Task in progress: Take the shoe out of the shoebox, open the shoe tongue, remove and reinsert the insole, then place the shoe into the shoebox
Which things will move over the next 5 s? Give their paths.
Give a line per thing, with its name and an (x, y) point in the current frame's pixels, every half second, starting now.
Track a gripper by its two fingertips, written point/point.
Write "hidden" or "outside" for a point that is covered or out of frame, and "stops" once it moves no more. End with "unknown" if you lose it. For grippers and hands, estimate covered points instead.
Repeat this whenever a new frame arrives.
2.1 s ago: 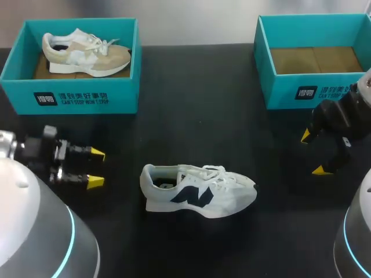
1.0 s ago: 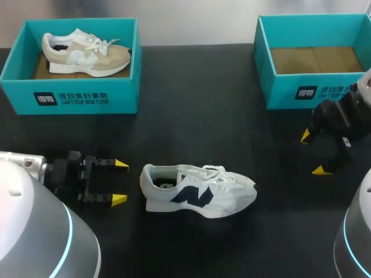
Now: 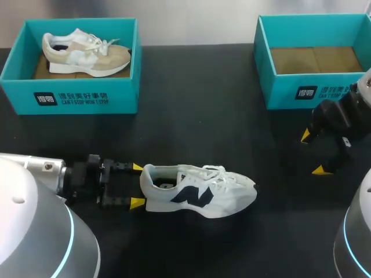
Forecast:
robot's left gripper: (145, 177)/(144, 203) (149, 180)/(148, 205) (153, 181)/(152, 207) (159, 182)/(158, 207) (162, 179)/(162, 204) (166, 181)/(165, 206) (167, 180)/(167, 206) (167, 181)/(167, 206) (167, 182)/(168, 205) (169, 178)/(167, 202) (169, 177)/(167, 201)

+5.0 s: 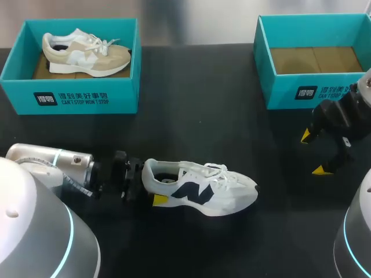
robot's right gripper: (314, 176)/(304, 147) (295, 166)/(294, 140) (269, 162)/(280, 139) (221, 162)/(248, 149) (207, 158)/(239, 148) (187, 155)/(223, 154) (168, 163)/(202, 159) (169, 171)/(202, 165) (168, 178)/(199, 170) (171, 182)/(200, 170) (179, 185)/(206, 170)

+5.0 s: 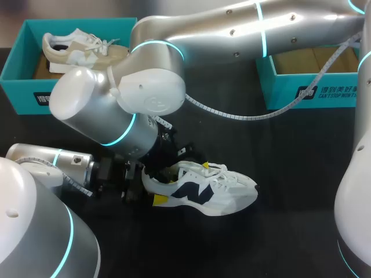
robot's right gripper: (179, 185)/(206, 170) (187, 181)/(213, 166) (191, 172)/(220, 160) (189, 180)/(220, 170) (200, 172)/(214, 169) (216, 167)/(217, 167) (222, 167)/(223, 167) (237, 176)/(238, 176) (246, 181)/(247, 181) (252, 182)/(262, 185) (262, 184)/(273, 188)

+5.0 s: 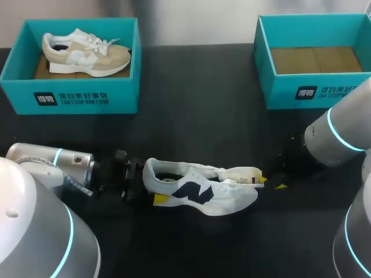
robot's right gripper: (262, 184)/(273, 188) (275, 157)/(291, 158) (270, 119)/(273, 118) (246, 107)/(246, 107) (234, 105)/(234, 105) (194, 124)/(194, 124) (181, 135)/(181, 135) (159, 157)/(159, 157) (160, 159)/(160, 159) (161, 171)/(161, 171) (169, 173)/(169, 173)

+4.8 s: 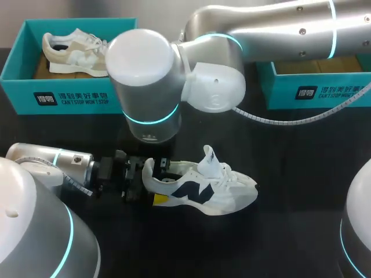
black insole with blue edge: (199, 188) (199, 188) (199, 188) (199, 188) (199, 188) (199, 189) (199, 189) (200, 189) (200, 189) (202, 185) (200, 180)
robot's right gripper: (166, 170)/(166, 170) (173, 177)/(173, 177) (177, 185)/(177, 185) (190, 184)/(190, 184) (193, 190)/(197, 179) (192, 201)/(197, 182) (193, 195)/(195, 188) (196, 195)/(196, 194) (197, 194)/(197, 194) (206, 186)/(206, 185) (201, 175)/(201, 174)

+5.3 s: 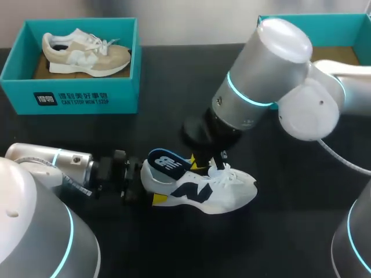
black insole with blue edge: (195, 177) (181, 177) stops
robot's right gripper: (194, 171)/(194, 171) (178, 171)/(178, 171) (174, 171)/(169, 158) (182, 174)/(179, 148) (172, 174)/(168, 147) (175, 174)/(179, 151) (169, 180)/(175, 157) (169, 182)/(175, 164) (167, 181)/(170, 169) (169, 182)/(171, 173) (170, 178)/(171, 175)

